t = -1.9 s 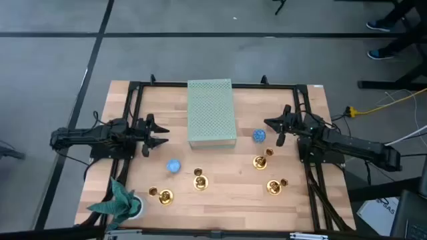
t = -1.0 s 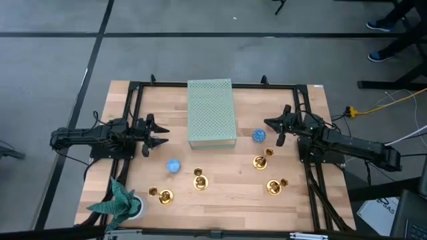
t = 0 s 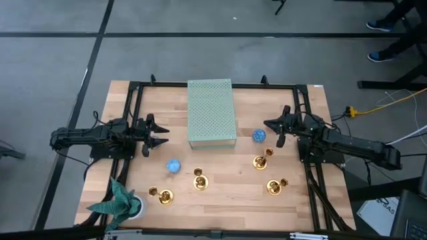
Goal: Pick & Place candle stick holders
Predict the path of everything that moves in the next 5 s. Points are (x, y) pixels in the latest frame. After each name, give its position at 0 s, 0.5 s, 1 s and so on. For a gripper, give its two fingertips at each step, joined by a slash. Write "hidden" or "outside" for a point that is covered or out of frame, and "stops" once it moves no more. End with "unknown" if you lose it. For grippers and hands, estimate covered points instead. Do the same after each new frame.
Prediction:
robot's right gripper: (264, 122)/(264, 122) (267, 115)/(267, 114) (247, 121)/(247, 120) (236, 135)/(236, 134) (250, 141)/(250, 140) (246, 141)/(246, 140) (266, 148)/(265, 147) (270, 150)/(270, 149) (273, 154)/(271, 144) (280, 157)/(279, 145) (266, 160)/(266, 150)

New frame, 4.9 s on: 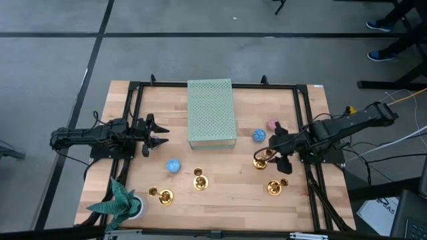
gold candlestick holder: (263, 159) (263, 159) (253, 154) (245, 144) (236, 118) (227, 94) (222, 84) (225, 78) (227, 74) (225, 76) (224, 78)
robot's right gripper: (268, 162)/(268, 151) (264, 157)/(264, 149) (256, 151)/(256, 150) (248, 143)/(248, 143) (242, 114)/(242, 113) (231, 79)/(231, 78) (225, 76)/(225, 75) (229, 69)/(230, 69) (228, 70)/(228, 69) stops

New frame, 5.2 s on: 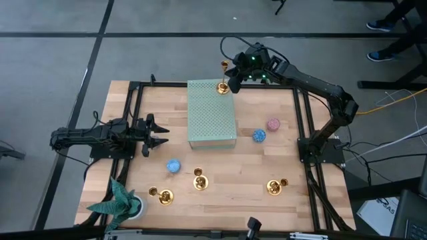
robot's right gripper: (226, 74)/(226, 73) (227, 79)/(230, 75) (242, 94)/(246, 87) (267, 123)/(268, 115) (283, 147)/(281, 139) (300, 158)/(298, 149) (305, 158)/(304, 148) (304, 182)/(302, 173) (299, 187)/(296, 177) (282, 186)/(280, 176) (280, 189)/(277, 179)

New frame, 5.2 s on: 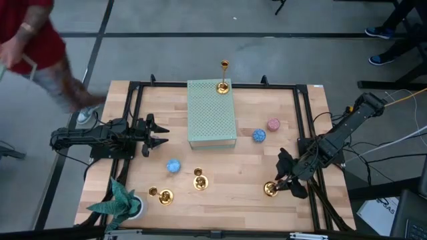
gold candlestick holder: (274, 187) (274, 187) (274, 190) (271, 187) (266, 179) (260, 148) (239, 114) (228, 98) (225, 94) stops
robot's right gripper: (279, 190)/(276, 180) (281, 191)/(278, 182) (277, 189)/(275, 182) (274, 186)/(273, 182) (266, 173)/(265, 169) (261, 145)/(261, 139) (247, 105)/(248, 100) (225, 91)/(227, 87) (227, 86)/(230, 83) (225, 88)/(227, 85) (225, 90)/(230, 83)

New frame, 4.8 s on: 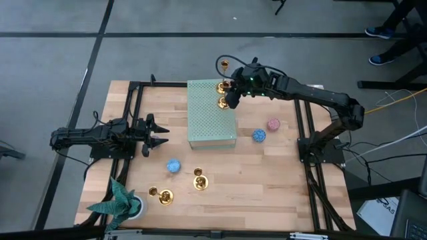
gold candlestick holder: (200, 179) (200, 179) (200, 179) (200, 179) (200, 179) (200, 179) (200, 179) (203, 177) (211, 166) (223, 147) (238, 128)
robot's right gripper: (224, 89)/(228, 84) (233, 98)/(240, 89) (238, 140)/(241, 129) (220, 171)/(219, 157) (216, 167)/(215, 153) (200, 177)/(199, 163) (194, 182)/(193, 171) (198, 175)/(198, 175) (206, 162)/(206, 161) (226, 135)/(226, 134) (242, 118)/(242, 117)

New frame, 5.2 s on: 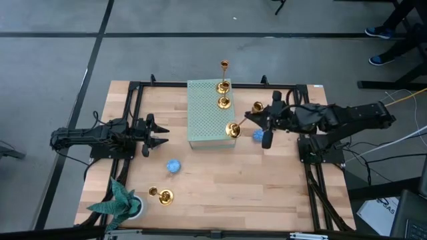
gold candlestick holder: (244, 121) (244, 115) (236, 107) (230, 107) (227, 106) stops
robot's left gripper: (170, 132)/(169, 140) (170, 132)/(169, 140) (170, 132)/(169, 140) (170, 132)/(169, 140) (170, 132)/(169, 140) (170, 132)/(169, 140) (170, 132)/(169, 140) (170, 132)/(169, 140) (170, 132)/(169, 140) (167, 126)/(165, 132) (165, 134)/(161, 141)
robot's right gripper: (245, 115)/(246, 114) (244, 109)/(245, 108) (235, 101)/(236, 100) (228, 99)/(229, 99) (225, 99)/(226, 98) (225, 102)/(228, 97) (232, 108)/(239, 98) (236, 127)/(239, 115) (236, 136)/(238, 123) (232, 141)/(236, 129) (223, 147)/(225, 135)

